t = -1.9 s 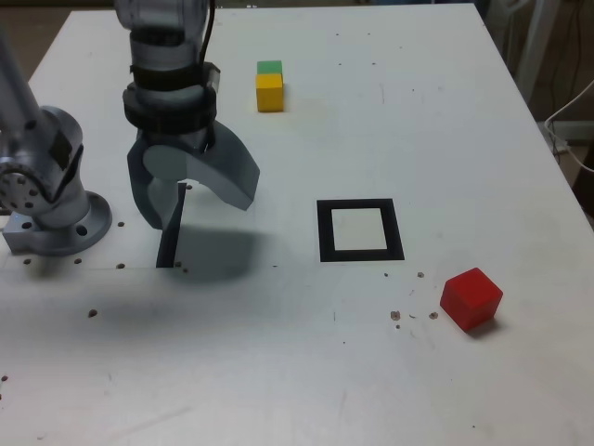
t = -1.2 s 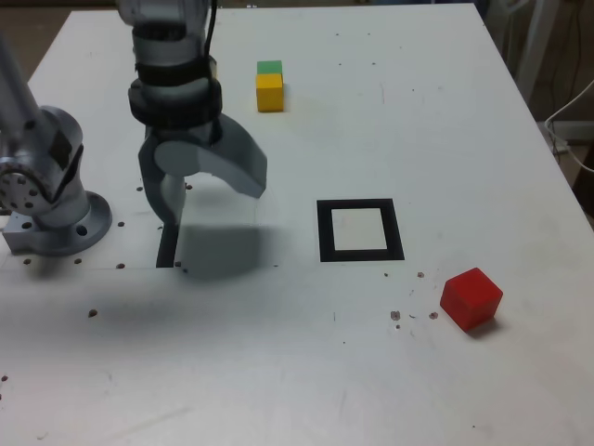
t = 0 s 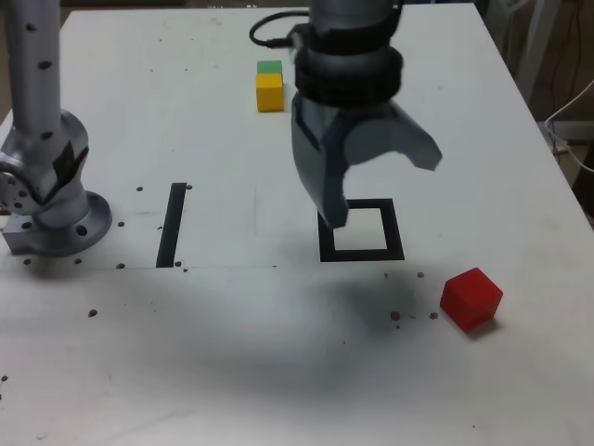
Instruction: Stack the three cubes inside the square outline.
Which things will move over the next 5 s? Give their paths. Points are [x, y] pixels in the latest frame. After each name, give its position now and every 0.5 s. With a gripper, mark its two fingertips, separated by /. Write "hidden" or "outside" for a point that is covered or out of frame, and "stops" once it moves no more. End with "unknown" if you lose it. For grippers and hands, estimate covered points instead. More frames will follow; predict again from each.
red cube: [471, 299] [471, 299] [471, 299] [471, 299] [471, 299] [468, 298] [451, 276] [399, 232] [360, 207] [355, 208] [355, 213]
gripper: [418, 192]/[333, 212] [473, 232]/[391, 253] [506, 255]/[431, 278] [503, 281]/[438, 301] [501, 304]/[450, 319] [473, 308]/[450, 315] [454, 293]/[445, 296] [380, 231]/[371, 232] [350, 212]/[341, 212] [349, 214]/[338, 213] [356, 223]/[339, 221]

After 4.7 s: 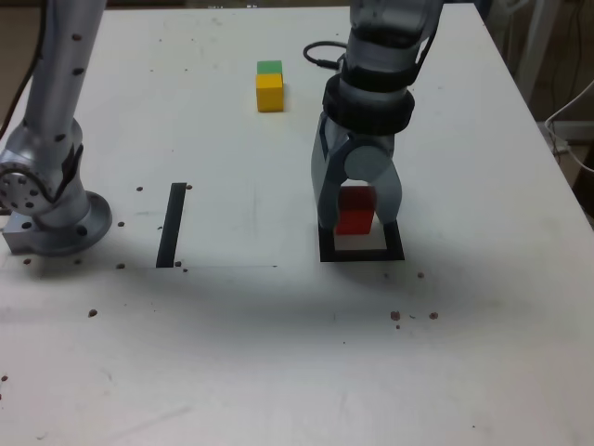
gripper: [353, 221]/[336, 220] [361, 222]/[341, 221] [412, 230]/[337, 223] [406, 213]/[326, 207] [372, 169]/[286, 164] [329, 64]/[251, 67] [332, 13]/[263, 20] [302, 51]/[238, 48] [303, 86]/[240, 79] [299, 98]/[248, 92] [285, 102]/[250, 98]

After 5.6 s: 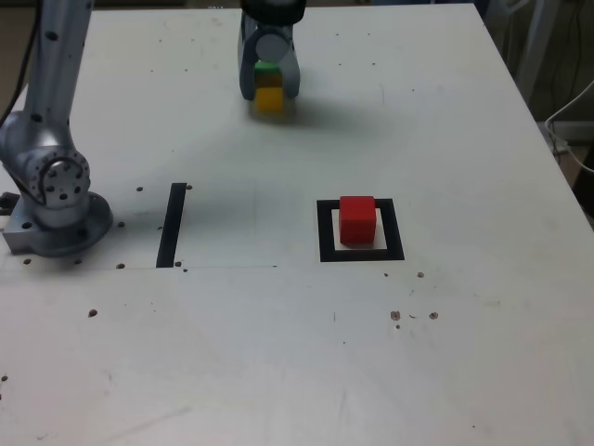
yellow cube: [269, 93] [267, 94] [274, 77] [283, 72] [297, 90] [318, 104] [331, 143] [346, 165] [356, 182] [358, 188] [362, 192]
gripper: [282, 100]/[258, 97] [282, 99]/[257, 96] [292, 82]/[266, 80] [302, 79]/[273, 77] [313, 91]/[281, 89] [328, 109]/[302, 109] [341, 149]/[314, 148] [355, 172]/[328, 171] [366, 188]/[340, 186] [377, 194]/[340, 192] [390, 192]/[341, 190]

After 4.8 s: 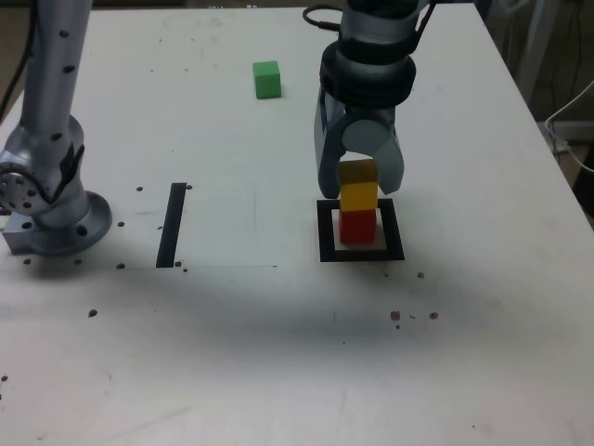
yellow cube: [358, 185] [365, 199] stops
gripper: [385, 191]/[340, 189] [414, 193]/[342, 191] [414, 181]/[330, 179] [408, 161]/[320, 160] [372, 93]/[292, 92] [341, 47]/[275, 49] [294, 53]/[232, 49] [296, 79]/[244, 75] [288, 83]/[248, 80] [281, 89]/[251, 86] [266, 86]/[253, 85]

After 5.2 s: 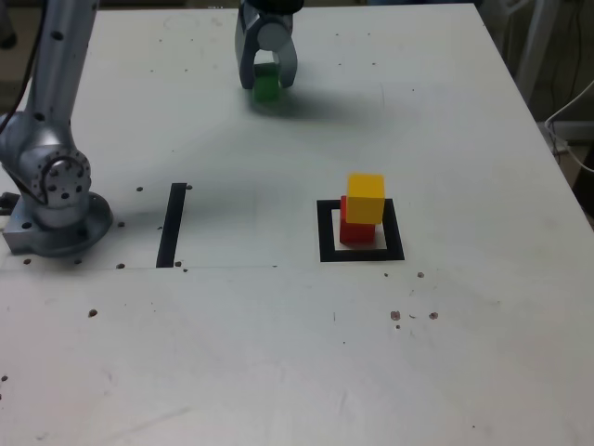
green cube: [265, 82] [295, 40] [317, 56] [336, 92] [353, 140] [365, 163] [365, 165] [364, 168] [366, 172] stops
gripper: [267, 85]/[257, 84] [299, 34]/[287, 33] [340, 41]/[325, 40] [339, 93]/[323, 92] [356, 149]/[341, 146] [366, 168]/[350, 165] [372, 174]/[347, 169] [392, 176]/[348, 168] [422, 185]/[335, 168] [421, 180]/[333, 164] [411, 176]/[322, 160]

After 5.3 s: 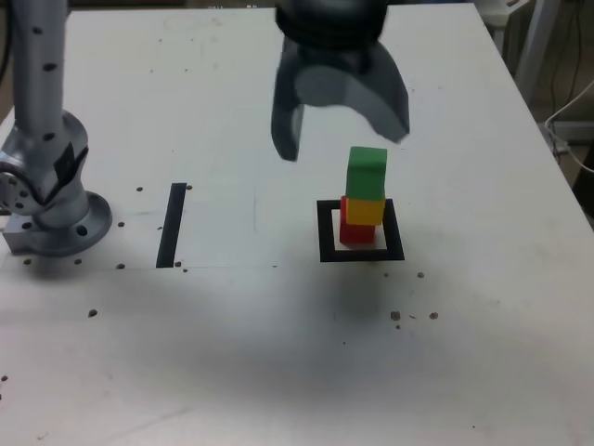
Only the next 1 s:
gripper: [393, 160]/[299, 145] [277, 115]/[186, 104] [208, 182]/[125, 166]

